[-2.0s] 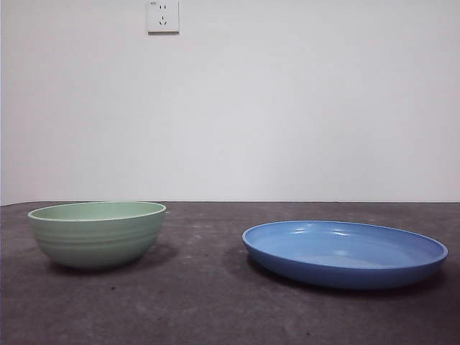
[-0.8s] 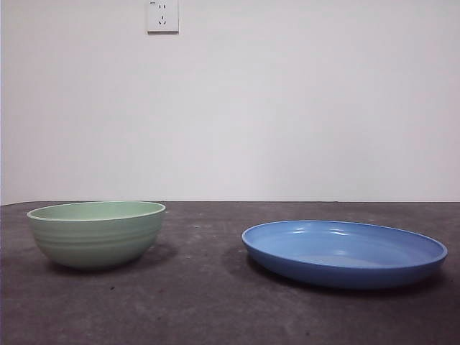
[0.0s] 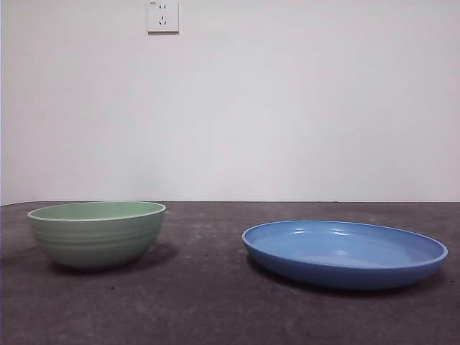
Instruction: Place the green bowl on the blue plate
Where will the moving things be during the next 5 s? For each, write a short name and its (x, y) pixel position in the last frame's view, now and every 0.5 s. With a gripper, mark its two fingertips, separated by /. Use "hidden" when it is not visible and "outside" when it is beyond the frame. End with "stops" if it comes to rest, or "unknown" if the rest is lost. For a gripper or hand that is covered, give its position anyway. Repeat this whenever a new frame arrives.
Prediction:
green bowl: (96, 234) (96, 234) (96, 234) (96, 234) (96, 234) (96, 234) (96, 234) (96, 234) (96, 234) (93, 234) (128, 211)
left gripper: outside outside outside outside (42, 38)/(51, 29) (27, 69)/(83, 10) (19, 129)/(85, 97) (14, 197)/(83, 185) (21, 228)/(72, 221) (39, 232)/(50, 230) (77, 206)/(84, 204)

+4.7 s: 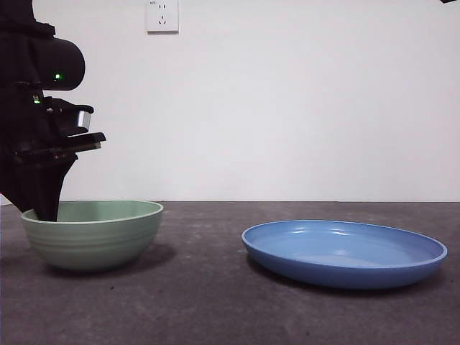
green bowl: (92, 235) (160, 190) (233, 159) (309, 186) (338, 217) (339, 230) stops
left gripper: (40, 231)/(48, 230) (109, 183)/(117, 182) (181, 149)/(189, 147) (252, 177)/(260, 175) (279, 209)/(287, 206) (277, 219)/(286, 217) (258, 162)/(303, 149) (245, 120)/(316, 98) outside outside outside

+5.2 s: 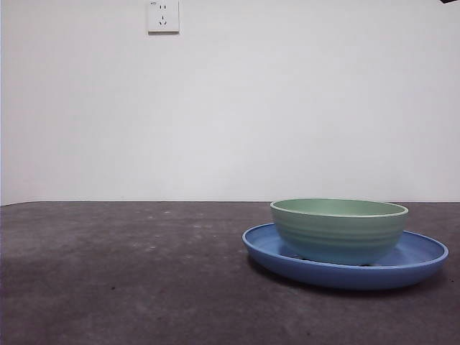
green bowl: (339, 232) (339, 232) (339, 232) (339, 232) (339, 232) (339, 232) (337, 228) (306, 212) (217, 193) (210, 229) (212, 234)
blue plate: (344, 254) (344, 254) (344, 254) (344, 254) (344, 254) (344, 254) (343, 250) (312, 234) (218, 216) (211, 254) (211, 259)
right gripper: (441, 0)/(444, 2) (444, 3)/(449, 7) (417, 2)/(459, 32) (406, 98)/(459, 125) (408, 173)/(458, 199) (402, 221)/(430, 240) (402, 239)/(422, 239) (381, 228)/(391, 224) (294, 209)/(303, 206) (287, 241)/(297, 238) (285, 148)/(326, 170)

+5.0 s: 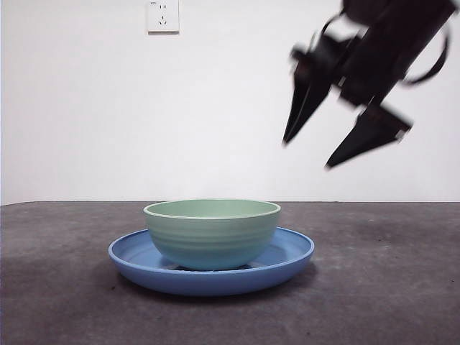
right gripper: (285, 144)/(327, 167) (408, 39)/(414, 44) outside outside outside outside outside outside outside outside outside

